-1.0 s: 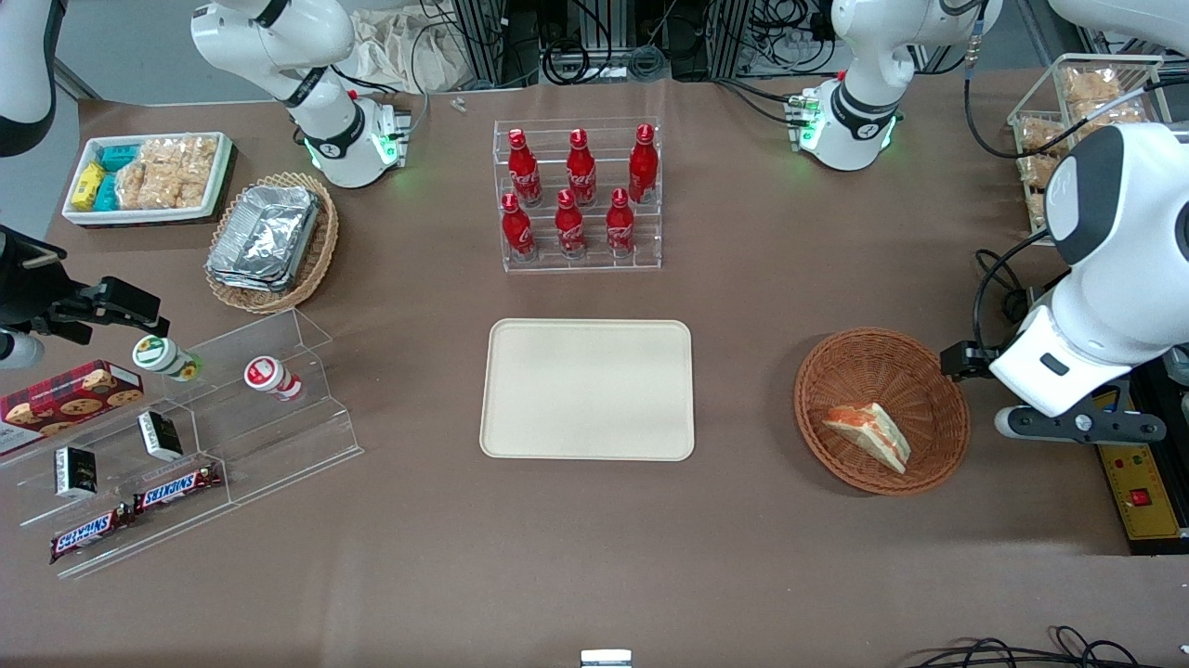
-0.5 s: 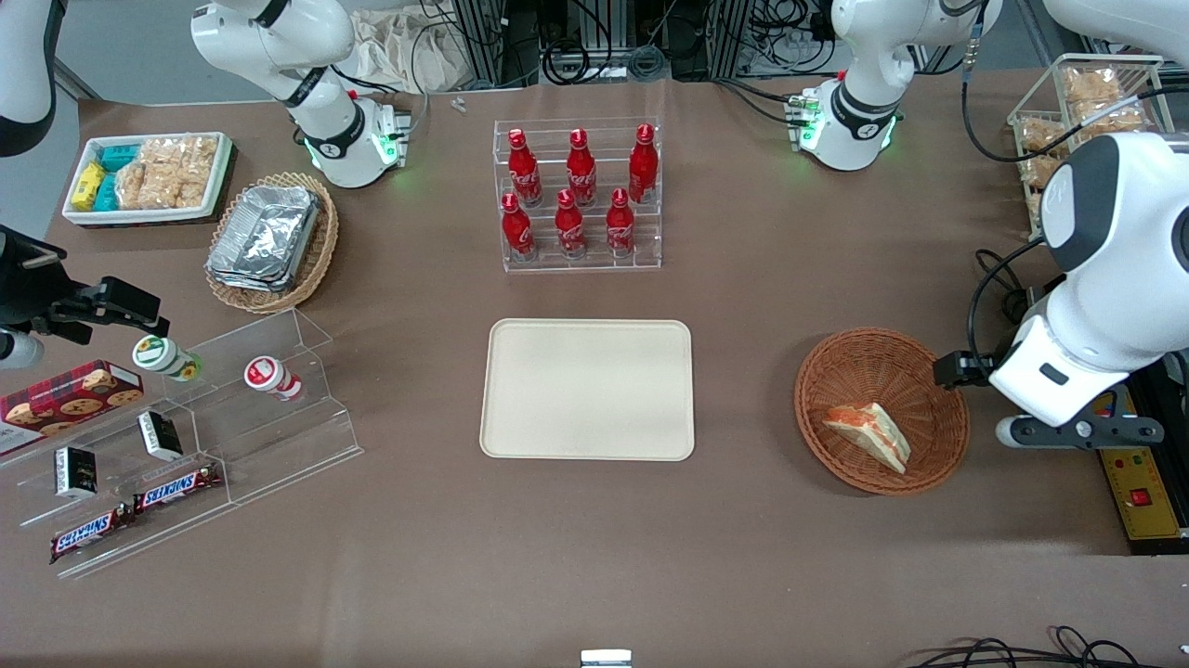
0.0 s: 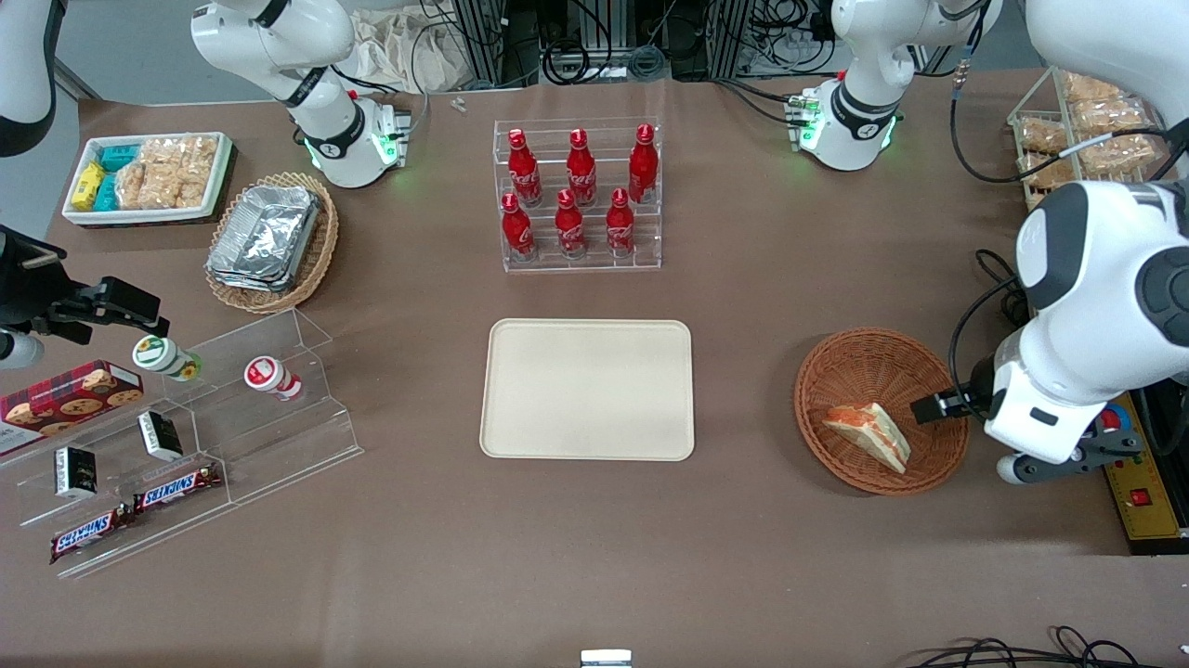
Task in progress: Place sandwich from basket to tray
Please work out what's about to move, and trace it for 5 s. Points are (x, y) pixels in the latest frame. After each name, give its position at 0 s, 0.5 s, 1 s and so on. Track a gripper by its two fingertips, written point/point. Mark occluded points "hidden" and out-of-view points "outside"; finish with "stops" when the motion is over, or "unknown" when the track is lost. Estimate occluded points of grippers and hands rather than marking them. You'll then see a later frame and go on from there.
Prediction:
wrapped triangular sandwich: (869, 434) (869, 434) (869, 434) (869, 434) (869, 434) (869, 434) (869, 434) (871, 427) (879, 410) (814, 415) (690, 406)
gripper: (928, 426)/(993, 406) (900, 460)/(943, 418) (867, 463)/(905, 420) (862, 460)/(897, 419) (860, 457)/(896, 417) (862, 451)/(896, 414) (868, 440)/(885, 422) (878, 431)/(885, 424) (908, 412)/(916, 407) (819, 404)/(830, 403) (691, 392)/(701, 393)

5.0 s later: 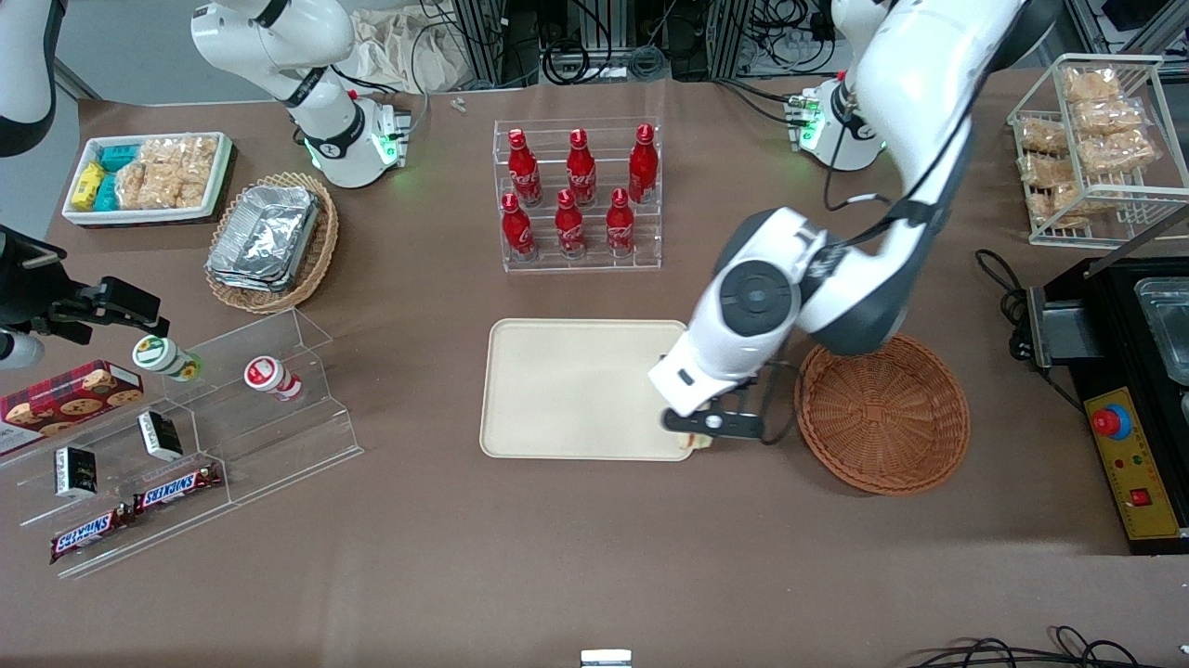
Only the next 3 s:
wrapped triangular sandwich: (691, 406) (658, 397) stops
gripper: (696, 392)/(705, 392) (655, 384)/(664, 384) (651, 385)/(660, 386) (650, 384)/(667, 386) (644, 390)/(695, 395) (715, 377)/(777, 373) (826, 328)/(896, 327)

